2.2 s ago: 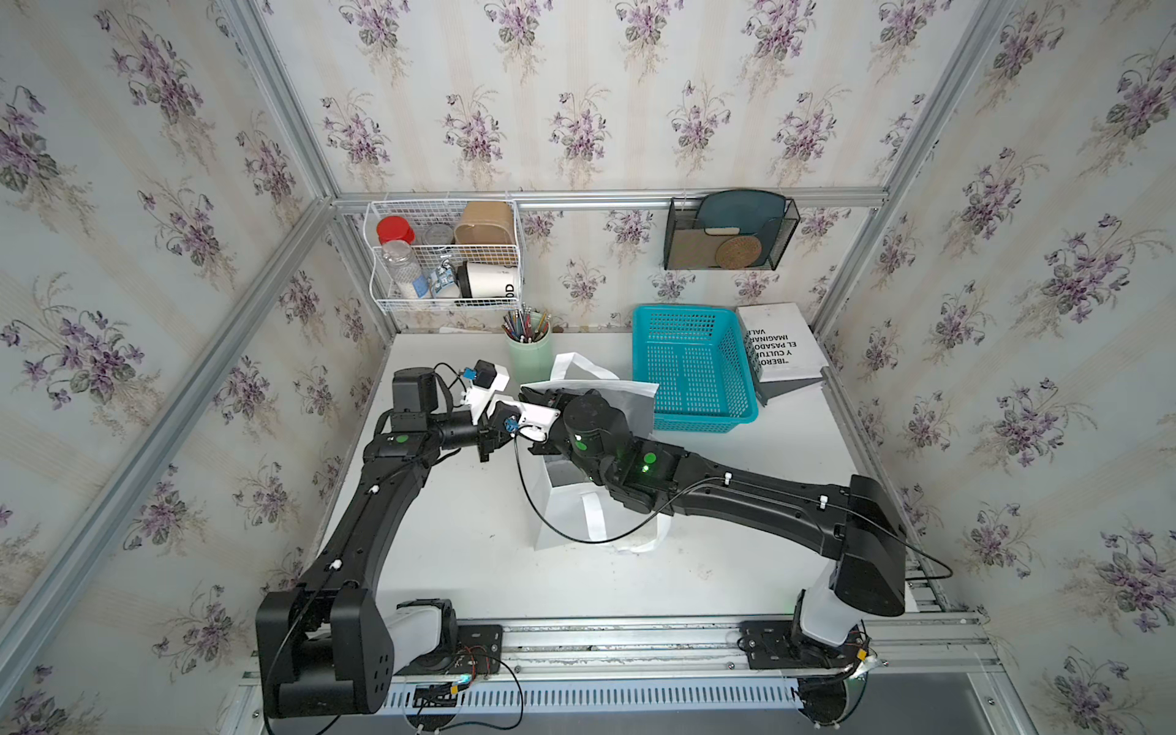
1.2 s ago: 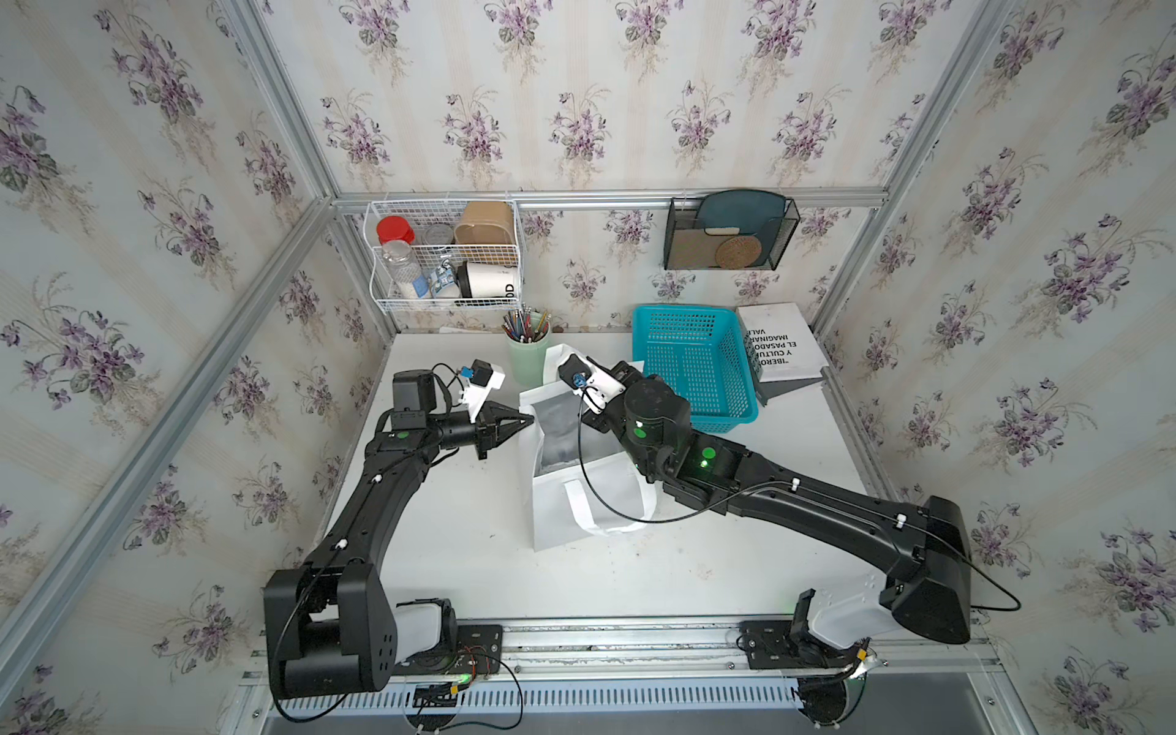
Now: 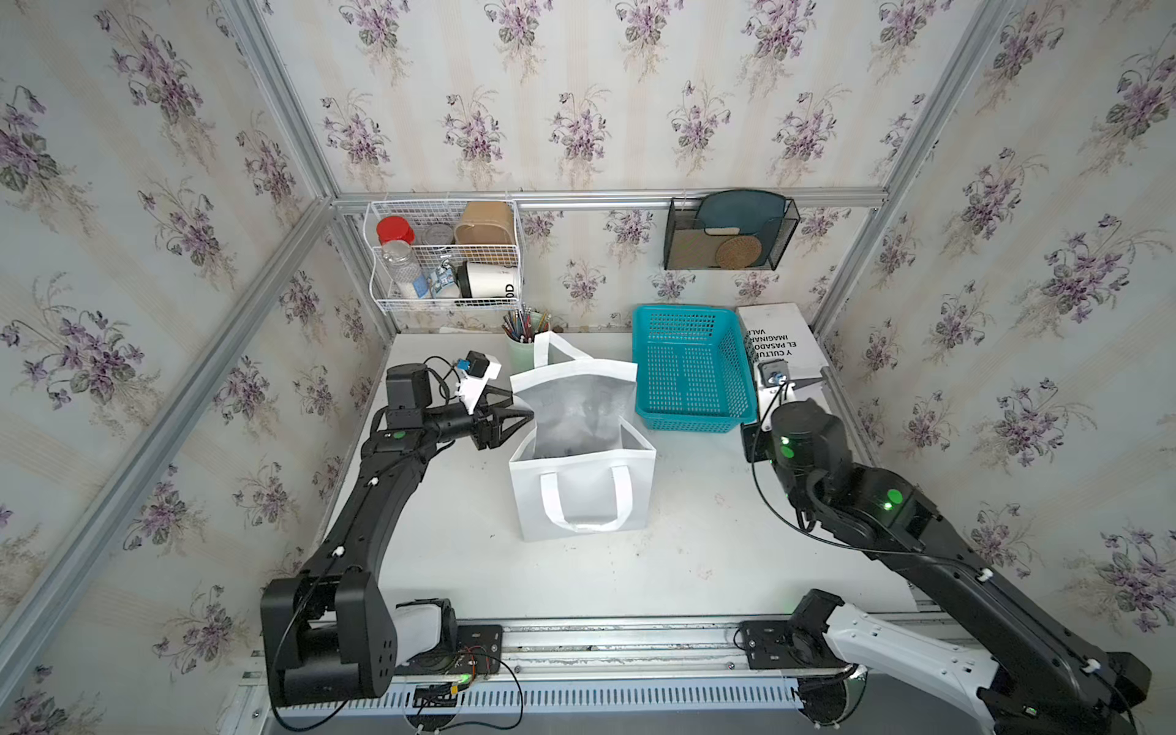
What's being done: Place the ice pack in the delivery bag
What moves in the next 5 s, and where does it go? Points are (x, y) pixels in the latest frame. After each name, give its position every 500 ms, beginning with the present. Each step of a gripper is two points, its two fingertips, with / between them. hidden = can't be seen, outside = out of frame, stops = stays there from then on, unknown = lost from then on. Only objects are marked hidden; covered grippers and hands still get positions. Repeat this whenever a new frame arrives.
robot's left gripper: (519, 397)/(532, 415) (478, 369)/(506, 390) (459, 374)/(490, 389) (486, 384)/(504, 399) (504, 393)/(515, 411) (501, 384)/(512, 404) (542, 329)/(559, 359) (557, 363)/(564, 387) (556, 354)/(566, 380) (557, 358)/(566, 378) (565, 380)/(566, 381)
robot's right gripper: (759, 399)/(761, 399) (697, 460)/(738, 452) (675, 427)/(711, 404) (653, 483)/(671, 444) (632, 457)/(639, 439) (624, 433)/(625, 431) stops

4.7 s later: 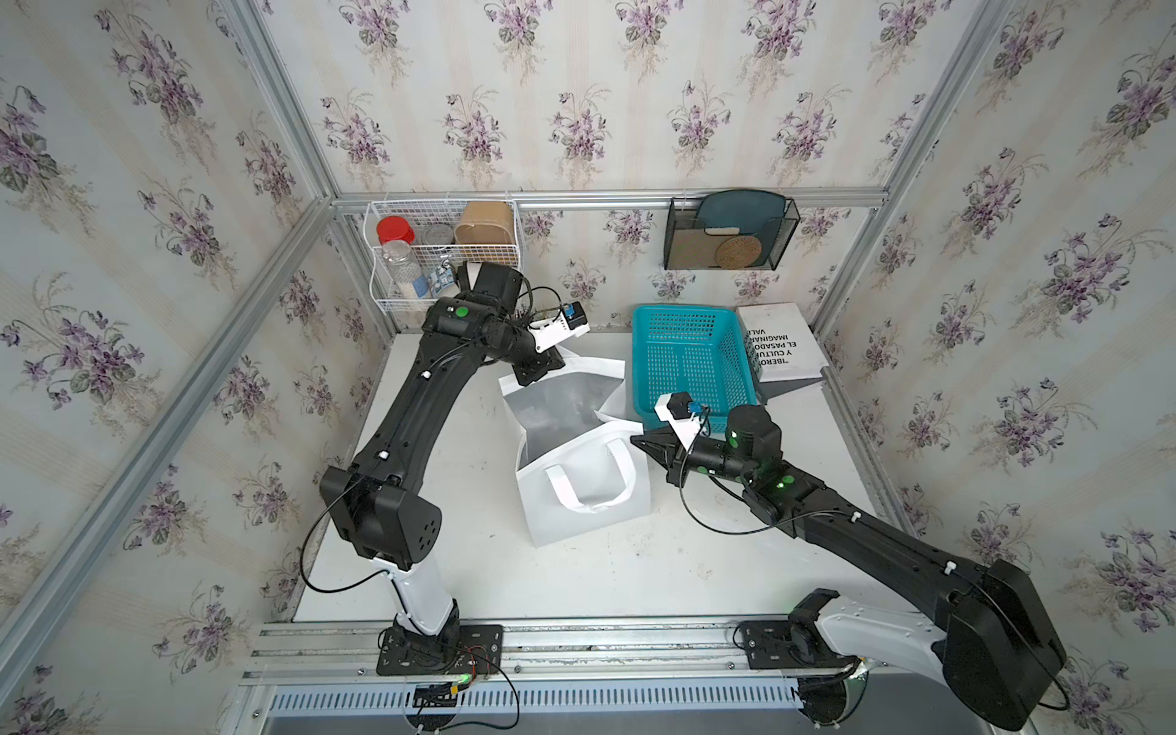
white delivery bag: (579, 447) (581, 451) (582, 456) (584, 461) (587, 464) (590, 467) (596, 469) (602, 472) (603, 475) (604, 483) (605, 485)
robot's left gripper: (561, 361)/(562, 365) (564, 384)/(565, 385) (576, 398)/(577, 398) (575, 405)/(576, 406) (581, 413)/(581, 414) (589, 413)/(589, 414) (600, 400)/(600, 401) (601, 417)/(601, 418) (603, 425)/(603, 426) (606, 437)/(606, 438) (604, 441)/(604, 442)
robot's right gripper: (632, 439)/(632, 438) (630, 426)/(631, 425) (624, 413)/(625, 413) (615, 425)/(637, 405) (626, 419)/(643, 383) (624, 408)/(626, 390) (622, 437)/(622, 436) (640, 443)/(646, 436) (643, 448)/(674, 417) (644, 442)/(658, 399) (639, 445)/(641, 398)

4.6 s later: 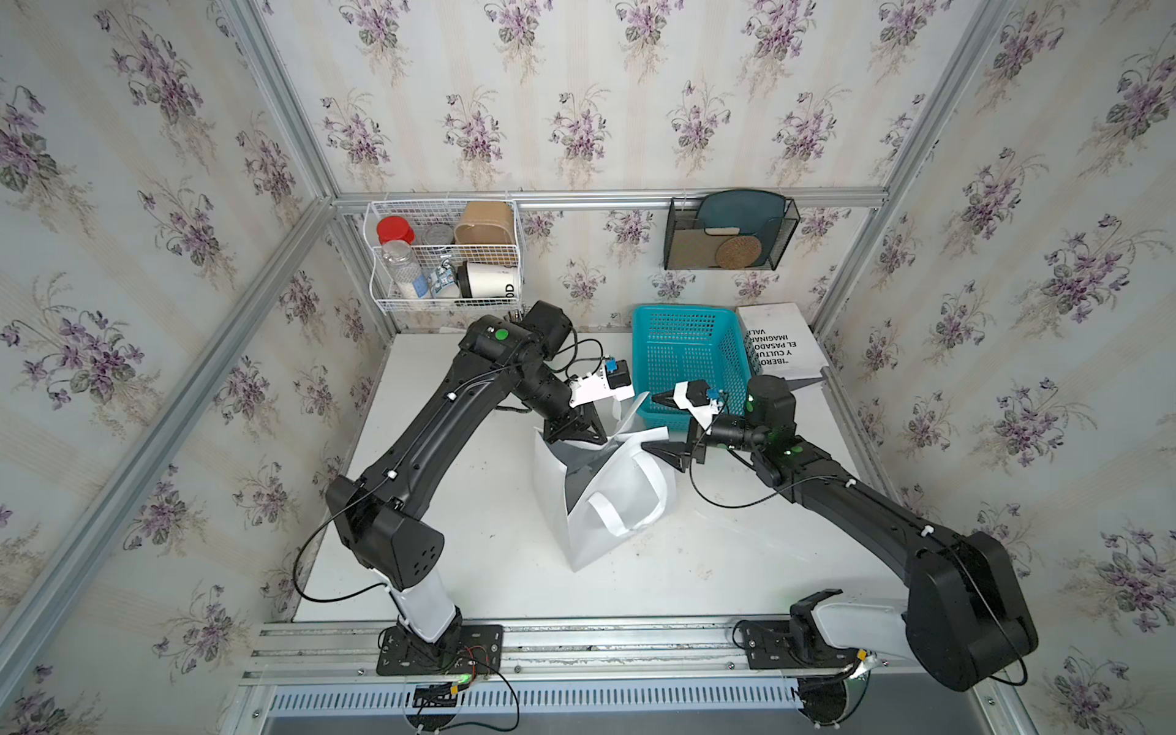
white delivery bag: (605, 485) (605, 485) (605, 485) (605, 484) (608, 481) (617, 472) (622, 460) stops
robot's left gripper: (604, 440)/(604, 441) (604, 443)/(604, 444) (605, 443)/(605, 444) (606, 439)/(606, 440) (602, 425)/(604, 435) (575, 392)/(586, 424) (553, 447)/(576, 482) (579, 422)/(586, 432) (590, 402)/(591, 404) (596, 390)/(596, 402) (601, 387)/(598, 408)
robot's right gripper: (642, 445)/(652, 400) (637, 441)/(638, 394) (635, 440)/(631, 398) (637, 441)/(635, 417) (642, 435)/(642, 433) (656, 432)/(656, 430) (664, 425)/(665, 424) (669, 432)/(669, 430) stops

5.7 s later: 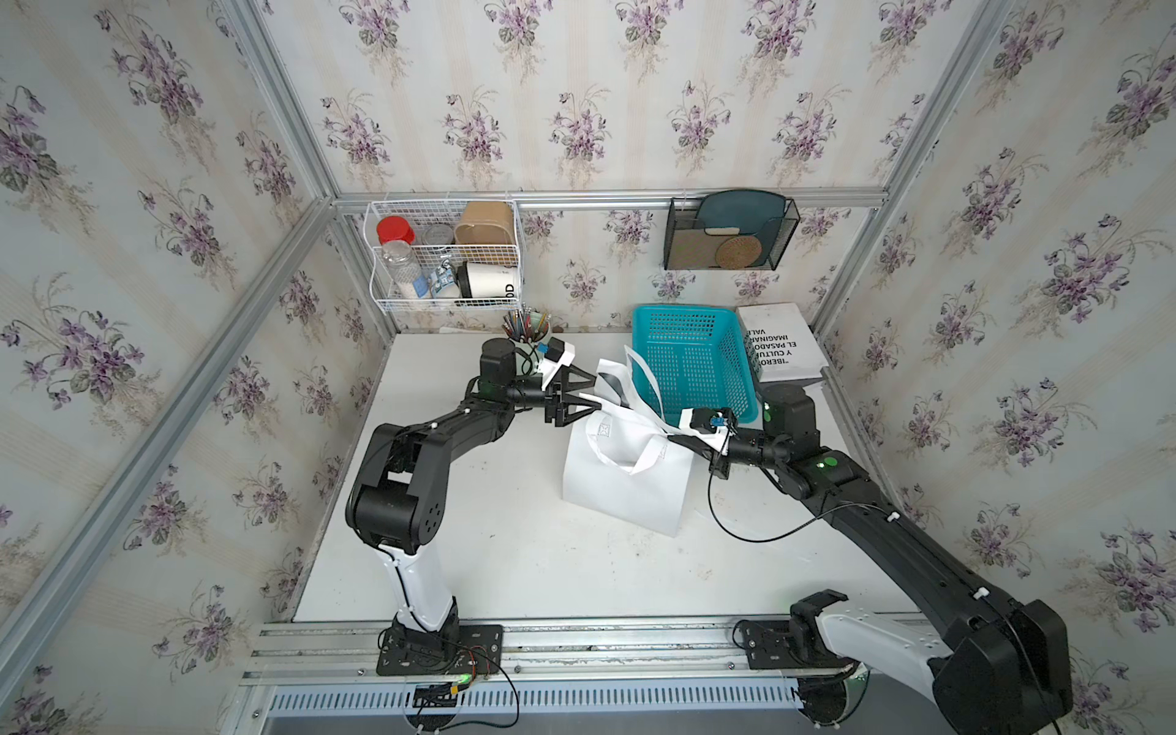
white delivery bag: (627, 454) (627, 454) (627, 454) (628, 454) (630, 457) (631, 466) (632, 477) stops
robot's left gripper: (599, 382)/(601, 407) (604, 393)/(603, 412) (584, 397)/(584, 408) (584, 403)/(585, 421) (591, 407)/(592, 432) (591, 436)/(591, 441) (586, 445)/(586, 462) (587, 446)/(587, 462) (583, 455)/(583, 457) (581, 443)/(584, 462) (583, 459)/(585, 472)

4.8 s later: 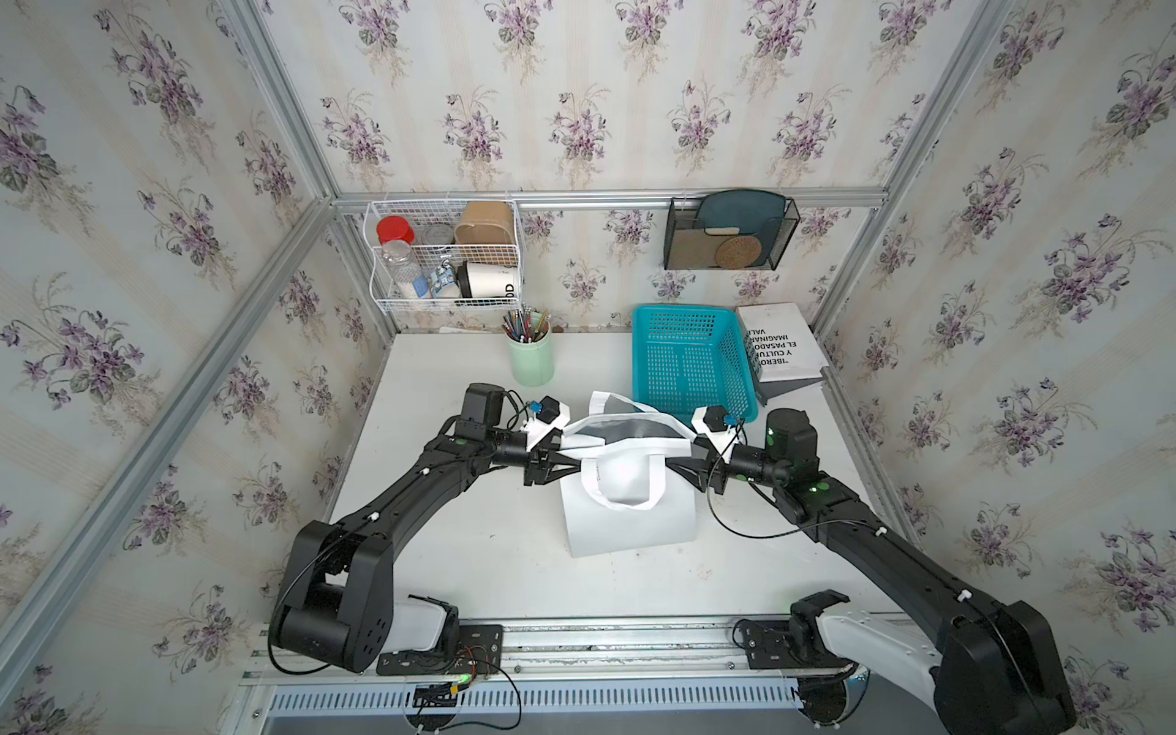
white delivery bag: (628, 478) (628, 480) (625, 478) (625, 480) (625, 480) (628, 483) (630, 467) (629, 457) (625, 452) (620, 453) (619, 443)
robot's left gripper: (584, 448)/(586, 467) (582, 454)/(583, 468) (559, 418)/(565, 439) (551, 409)/(559, 431) (570, 408)/(575, 428) (582, 438)/(582, 439) (571, 429)/(572, 436) (552, 410)/(555, 430) (565, 427)/(578, 455) (584, 410)/(584, 411) (586, 401)/(586, 402)
robot's right gripper: (665, 461)/(677, 434) (664, 445)/(668, 435) (668, 449)/(669, 448) (669, 450)/(669, 449) (670, 453)/(670, 451) (670, 448)/(671, 446) (680, 443)/(680, 442) (678, 435)/(679, 434) (672, 435)/(673, 434) stops

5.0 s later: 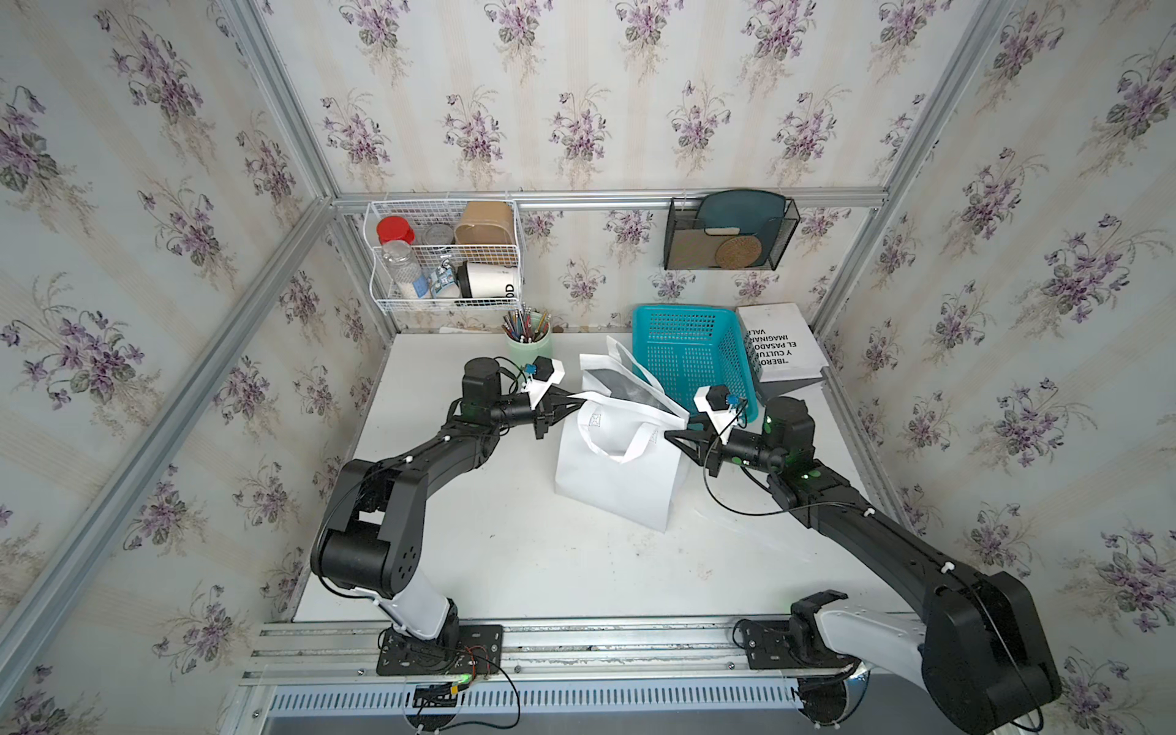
white delivery bag: (619, 443) (625, 432) (625, 443) (627, 449) (628, 456) (638, 465) stops
robot's left gripper: (586, 401)/(586, 402) (587, 399)/(588, 400) (586, 396)/(586, 397) (587, 412)/(587, 413) (604, 392)/(604, 393) (600, 382)/(603, 400) (590, 402)/(595, 434) (542, 365)/(556, 393) (625, 410)/(625, 438) (644, 414)/(640, 449) (587, 417)/(596, 451)
robot's right gripper: (665, 434)/(670, 424) (658, 420)/(666, 405) (660, 427)/(660, 426) (664, 447)/(664, 445) stops

